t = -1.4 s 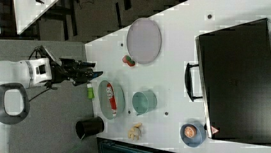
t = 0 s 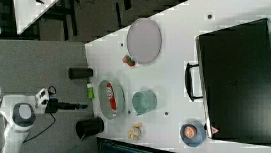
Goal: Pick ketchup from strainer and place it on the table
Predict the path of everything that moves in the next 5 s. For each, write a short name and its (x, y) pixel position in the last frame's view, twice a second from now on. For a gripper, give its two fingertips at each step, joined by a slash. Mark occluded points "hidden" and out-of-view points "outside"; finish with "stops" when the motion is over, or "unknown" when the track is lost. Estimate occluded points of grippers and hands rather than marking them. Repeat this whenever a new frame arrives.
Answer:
red ketchup bottle: (112, 98) (112, 98) (112, 98) (111, 98) (107, 98) (96, 99) (87, 93) (94, 86) (120, 78) (147, 70) (155, 82)
black robot gripper: (85, 107)/(88, 106) (97, 105)/(99, 103) (110, 103)/(110, 101) (115, 100)/(114, 99) (111, 99)/(110, 98) (100, 102)/(99, 100) (92, 95)/(91, 94) (99, 88)/(98, 87) (126, 82)/(123, 81) (153, 75)/(149, 75) (159, 86)/(155, 85)

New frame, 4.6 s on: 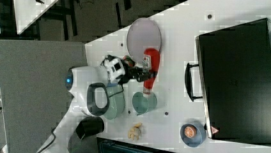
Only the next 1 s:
red ketchup bottle: (150, 69) (156, 83) (162, 87)
black robot gripper: (156, 74)/(152, 74) (160, 86)/(156, 85) (162, 89)/(157, 87)

